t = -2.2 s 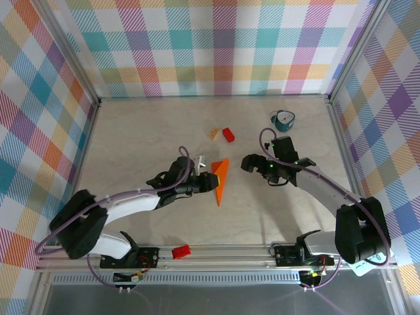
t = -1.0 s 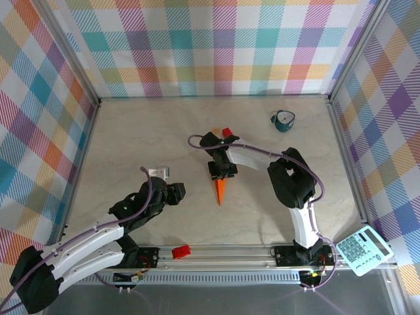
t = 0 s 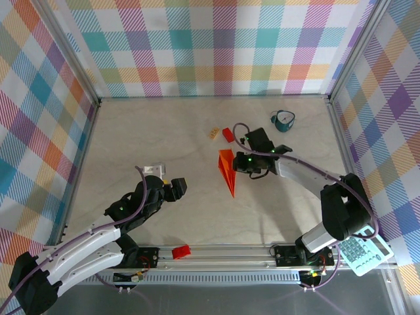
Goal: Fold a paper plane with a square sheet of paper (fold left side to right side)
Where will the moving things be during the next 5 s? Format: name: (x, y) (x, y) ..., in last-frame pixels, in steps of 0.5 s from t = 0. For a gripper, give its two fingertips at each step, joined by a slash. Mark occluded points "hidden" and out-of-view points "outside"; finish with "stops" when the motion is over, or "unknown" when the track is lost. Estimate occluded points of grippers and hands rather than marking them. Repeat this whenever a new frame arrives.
orange paper plane: (228, 169) (227, 173) (227, 177) stops
robot's right gripper: (234, 167)/(235, 167) (232, 174)/(232, 174) (232, 181)/(232, 181) (232, 181)/(232, 181) (232, 180)/(233, 180) (232, 179)/(236, 180) (229, 177)/(236, 177) (225, 185)/(232, 185) (226, 186)/(231, 186) (227, 189)/(230, 188) (226, 191)/(227, 191)

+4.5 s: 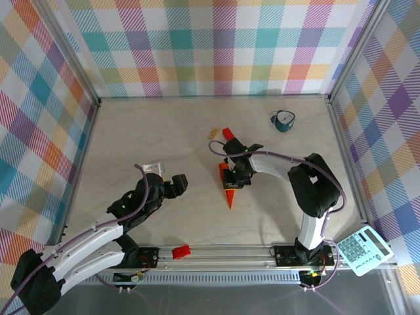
orange paper plane: (228, 180) (228, 178) (231, 172) (237, 166) (238, 167) (234, 167) stops
robot's left gripper: (164, 179)/(183, 176) (163, 178)/(182, 176) (157, 159)/(180, 161) (171, 145)/(193, 158) (181, 162)/(198, 179) (184, 165)/(201, 181) stops
robot's right gripper: (227, 189)/(230, 189) (226, 191)/(227, 191) (231, 178)/(231, 178) (240, 176)/(241, 175) (239, 175)/(239, 175) (234, 174)/(234, 174) (233, 176)/(235, 176) (229, 175)/(237, 176) (230, 174)/(240, 175) (231, 174)/(242, 174) (237, 168)/(252, 168)

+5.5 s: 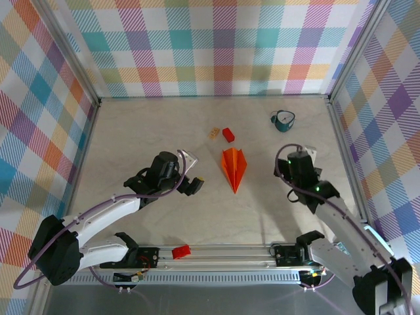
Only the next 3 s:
robot's left gripper: (181, 162)/(199, 178) (179, 161)/(197, 177) (177, 159)/(195, 176) (155, 150)/(177, 160) (142, 160)/(164, 164) (138, 157)/(160, 159) (133, 153)/(155, 152)
robot's right gripper: (283, 164)/(309, 169) (287, 164)/(312, 166) (283, 154)/(306, 155) (282, 151)/(304, 152) stops

